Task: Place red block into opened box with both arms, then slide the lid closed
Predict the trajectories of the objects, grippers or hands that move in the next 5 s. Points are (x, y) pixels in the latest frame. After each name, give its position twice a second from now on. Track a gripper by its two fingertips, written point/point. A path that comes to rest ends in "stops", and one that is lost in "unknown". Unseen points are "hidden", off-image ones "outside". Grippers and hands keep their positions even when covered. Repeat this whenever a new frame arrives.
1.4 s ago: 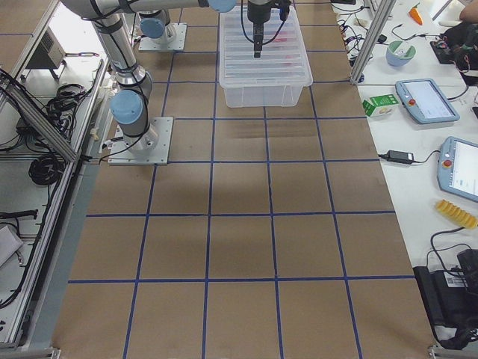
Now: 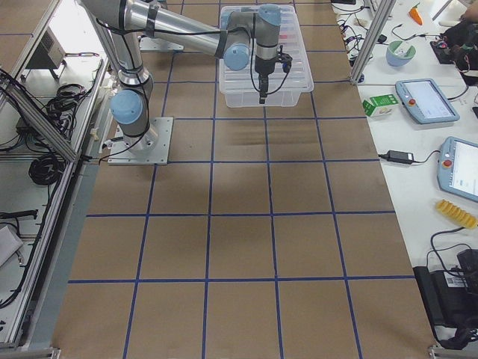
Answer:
clear plastic box lid: (264, 51) (266, 61) (266, 68) (266, 73) stops
right gripper: (262, 103)/(262, 97) (263, 116)/(263, 110) (263, 124)/(263, 118) (263, 129)/(263, 122) (265, 111)/(265, 105) (260, 92)/(260, 87) (255, 74)/(255, 69) (250, 57)/(250, 52) stops

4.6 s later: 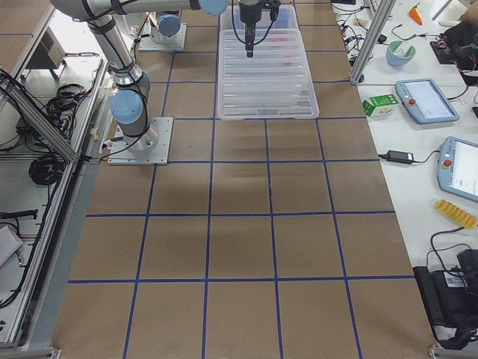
clear plastic box lid: (266, 73) (266, 73) (266, 73) (266, 73) (266, 73) (266, 73) (266, 73) (266, 72) (265, 65) (265, 52) (264, 48)
right gripper: (250, 57)/(250, 52) (250, 57)/(250, 52) (251, 60)/(251, 55) (255, 70)/(255, 65) (256, 92)/(256, 87) (256, 117)/(257, 111) (257, 142)/(258, 135) (256, 140)/(257, 133) (256, 130)/(257, 124) (256, 113)/(257, 107) (260, 100)/(260, 94)

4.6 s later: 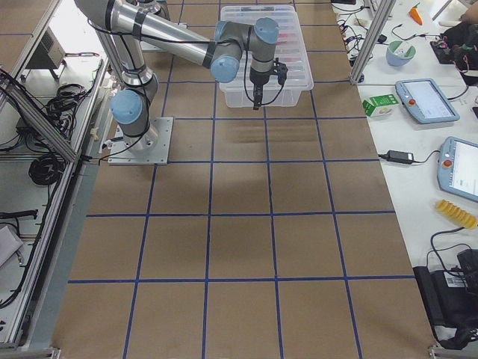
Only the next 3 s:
right gripper: (256, 109)/(257, 103) (261, 97)/(261, 92) (266, 85)/(266, 80) (266, 63)/(266, 58) (264, 51)/(264, 46) stops

